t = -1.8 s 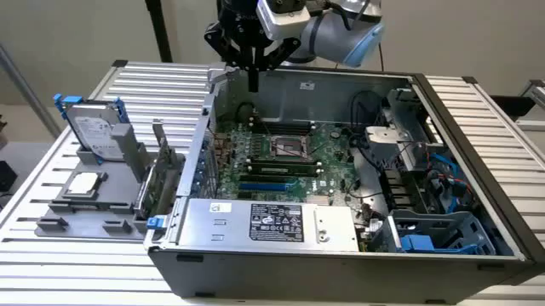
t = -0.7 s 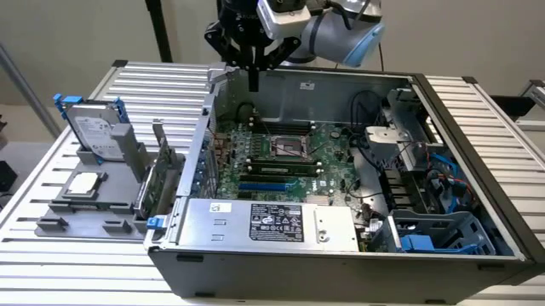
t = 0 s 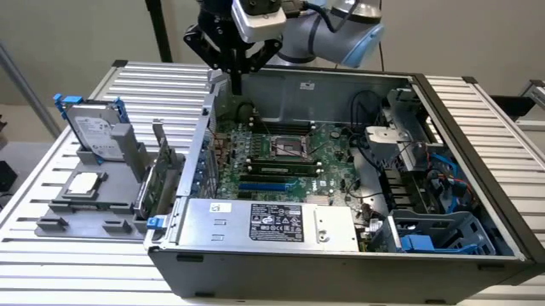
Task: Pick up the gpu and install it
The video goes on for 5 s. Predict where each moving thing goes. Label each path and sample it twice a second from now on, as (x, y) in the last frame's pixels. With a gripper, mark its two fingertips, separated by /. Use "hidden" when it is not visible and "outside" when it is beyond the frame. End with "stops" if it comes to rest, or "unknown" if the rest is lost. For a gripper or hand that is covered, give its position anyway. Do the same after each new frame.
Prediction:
gripper: (238, 91)/(238, 91) (222, 94)/(222, 94) (206, 96)/(206, 96) (190, 99)/(190, 99) (173, 101)/(173, 101) (156, 104)/(156, 104) (140, 108)/(140, 108) (130, 110)/(130, 110) (130, 110)/(130, 110) (130, 110)/(130, 110) (136, 109)/(123, 108)

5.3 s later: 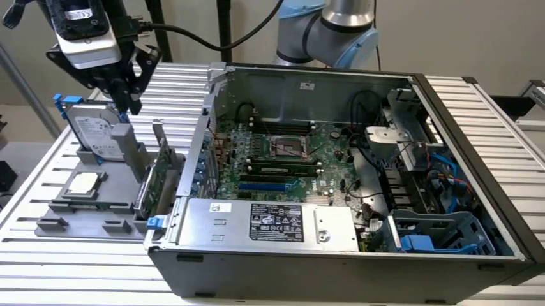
gripper: (157, 105)/(97, 101) (157, 105)/(97, 101) (157, 106)/(97, 102) (158, 111)/(99, 107) (159, 117)/(101, 112) (161, 122)/(103, 117) (162, 127)/(105, 123) (162, 133)/(107, 129) (163, 139)/(108, 135) (164, 144)/(109, 141) (164, 149)/(110, 145)

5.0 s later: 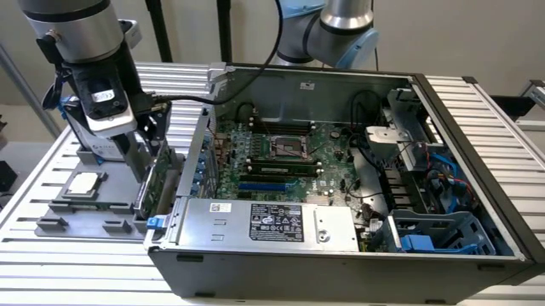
gripper: (164, 149)/(110, 145) (164, 153)/(110, 149) (164, 157)/(112, 153) (166, 160)/(114, 157) (167, 164)/(116, 160) (168, 167)/(118, 163) (170, 169)/(121, 166) (171, 171)/(123, 168) (171, 174)/(124, 171) stops

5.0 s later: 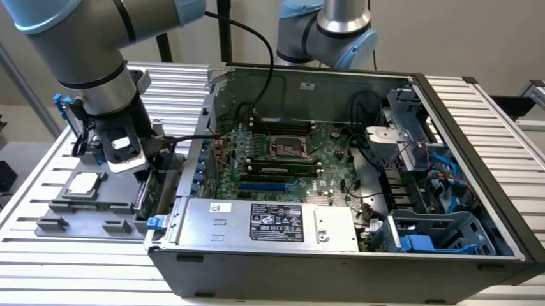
gripper: (172, 175)/(125, 173) (172, 175)/(125, 172) (172, 175)/(125, 172) (151, 177)/(151, 177) (150, 177)/(150, 177) (150, 177)/(150, 177) (150, 176)/(150, 176) (149, 176)/(149, 176) stops

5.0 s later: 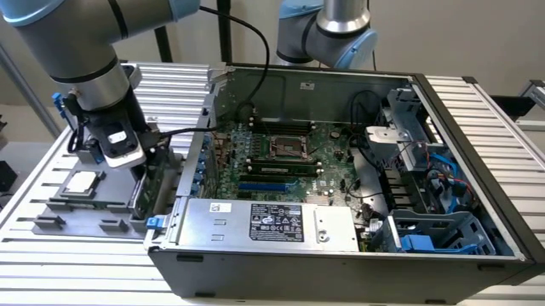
green graphics card: (149, 178) (147, 174) (145, 168) (143, 162) (141, 153) (139, 145) (140, 137) (145, 128) (154, 120) (165, 113) (180, 109)
gripper: (145, 175)/(145, 175) (145, 170)/(145, 170) (142, 162)/(142, 162) (139, 154)/(139, 154) (137, 145)/(137, 145) (136, 136)/(136, 136) (136, 126)/(136, 126) (141, 116)/(141, 116) (153, 105)/(153, 105) (165, 94)/(165, 94) (180, 88)/(180, 88)

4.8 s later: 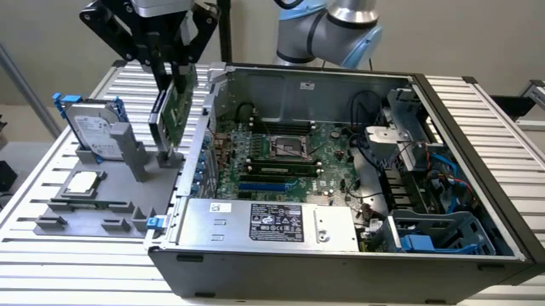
green graphics card: (174, 110) (190, 108) (206, 111) (222, 116) (247, 125) (268, 131) (285, 133) (295, 133) (300, 133) stops
gripper: (173, 88)/(173, 88) (191, 88)/(191, 88) (210, 91)/(210, 91) (229, 97)/(229, 97) (251, 105)/(251, 105) (268, 110)/(268, 110) (285, 113)/(285, 113) (295, 113)/(295, 113) (300, 116)/(300, 116) stops

